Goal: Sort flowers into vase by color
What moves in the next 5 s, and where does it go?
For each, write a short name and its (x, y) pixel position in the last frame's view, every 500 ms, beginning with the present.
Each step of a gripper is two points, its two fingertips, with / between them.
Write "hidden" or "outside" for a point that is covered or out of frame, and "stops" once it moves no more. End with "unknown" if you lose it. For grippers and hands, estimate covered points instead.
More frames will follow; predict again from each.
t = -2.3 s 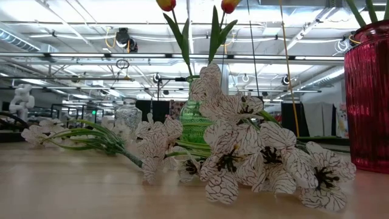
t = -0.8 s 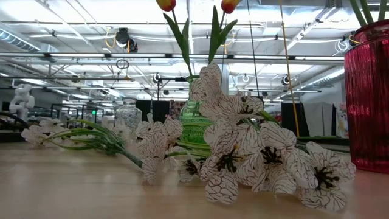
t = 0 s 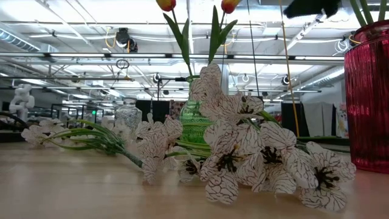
red tulip: (313, 139) (313, 139) (313, 139) (313, 139) (289, 98) (266, 56) (252, 14) (271, 1) (267, 0) (263, 0) (259, 0)
robot's right gripper: (283, 15)/(286, 18) (267, 64)/(268, 65) (256, 110)/(255, 111) (259, 135)/(257, 134) (262, 143)/(261, 142) (249, 124)/(249, 124) (250, 45)/(250, 45) outside outside outside outside

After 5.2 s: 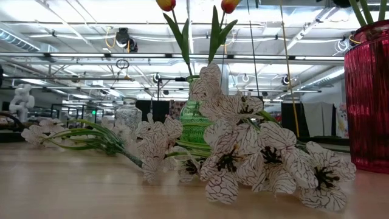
red tulip: (257, 0) (256, 0) (252, 0) (252, 0) (249, 0) hidden (202, 0) (203, 2) (205, 5) (206, 8) (207, 18)
green glass vase: (196, 113) (196, 113) (196, 113) (196, 113) (196, 113) (196, 113) (196, 113) (198, 113) (200, 113) (203, 113) (211, 113)
orange-yellow tulip: (186, 61) (186, 61) (186, 61) (186, 61) (186, 61) (186, 61) (186, 61) (188, 61) (191, 62) (194, 62) (200, 63)
orange-yellow tulip: (211, 61) (211, 61) (211, 61) (211, 61) (211, 61) (211, 61) (211, 61) (213, 61) (215, 61) (217, 61) (224, 61)

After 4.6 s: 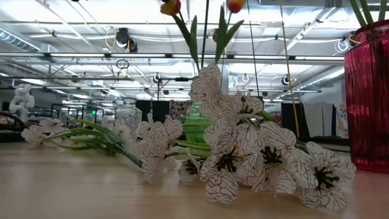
red tulip: (207, 9) (207, 19) (212, 25) (219, 27) (223, 24) (231, 25) (241, 30) (242, 36) (248, 47) (249, 51) (249, 52)
green glass vase: (203, 113) (211, 113) (217, 113) (237, 112) (235, 113) (240, 114) stops
orange-yellow tulip: (195, 62) (200, 64) (207, 64) (217, 65) (218, 64) (227, 62) (233, 61) (235, 61) (235, 61) (232, 61) (231, 61)
orange-yellow tulip: (218, 61) (225, 61) (229, 60) (239, 53) (243, 57) (251, 59) stops
robot's left gripper: outside outside outside (220, 0)/outside outside outside outside (245, 7)/(246, 7) (243, 8)/(248, 5) (231, 7)/(235, 4) (207, 39)/(207, 35)

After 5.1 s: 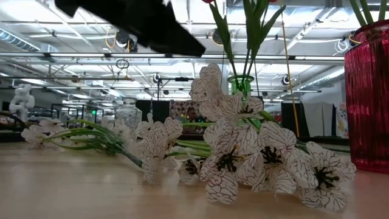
robot's left gripper: (201, 53)/(204, 50) (205, 74)/(213, 65) (226, 88)/(237, 77) (232, 91)/(244, 81) (235, 91)/(244, 83) (237, 90)/(243, 85) (236, 91)/(245, 83) (238, 86)/(249, 77) (248, 100)/(261, 94) (248, 98)/(257, 94) (249, 97)/(256, 94)

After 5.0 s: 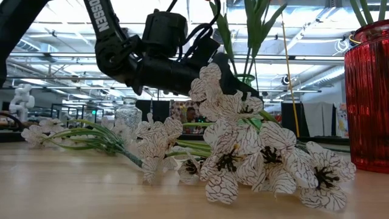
red tulip: (249, 51) (226, 54) (209, 59) (204, 60) (203, 60) (200, 62) (196, 63) (194, 64) stops
green glass vase: (241, 113) (224, 112) (210, 113) (207, 114) (206, 114) (204, 114) stops
orange-yellow tulip: (232, 60) (225, 60) (218, 61) (216, 62) (215, 62) (212, 63) (209, 64) stops
orange-yellow tulip: (253, 59) (236, 60) (222, 64) (220, 64) (219, 65) (216, 65) (214, 66) stops
robot's left gripper: (249, 97)/(256, 94) (233, 89)/(239, 86) (216, 98)/(222, 97) (213, 100)/(219, 98) (212, 102)/(218, 101) (205, 105)/(212, 105) (204, 105)/(211, 105) (197, 95)/(204, 93) (166, 77)/(167, 73) (117, 70)/(113, 51) (106, 79)/(118, 42)

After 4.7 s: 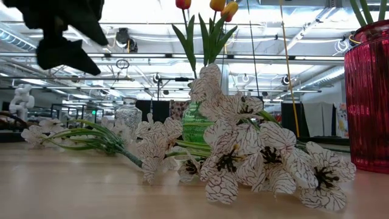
white flower bunch: (86, 139) (86, 139) (86, 139) (76, 141) (61, 139) (61, 138) (62, 139) (67, 139) (93, 137) (110, 136) (111, 138)
robot's left gripper: (101, 73)/(107, 45) (110, 94)/(121, 60) (109, 114)/(119, 84) (94, 141)/(107, 132) (67, 132)/(69, 127) (77, 107)/(97, 80) (50, 148)/(86, 130) (58, 151)/(88, 142) (73, 149)/(83, 147) (82, 140)/(86, 139) (74, 144)/(79, 144)

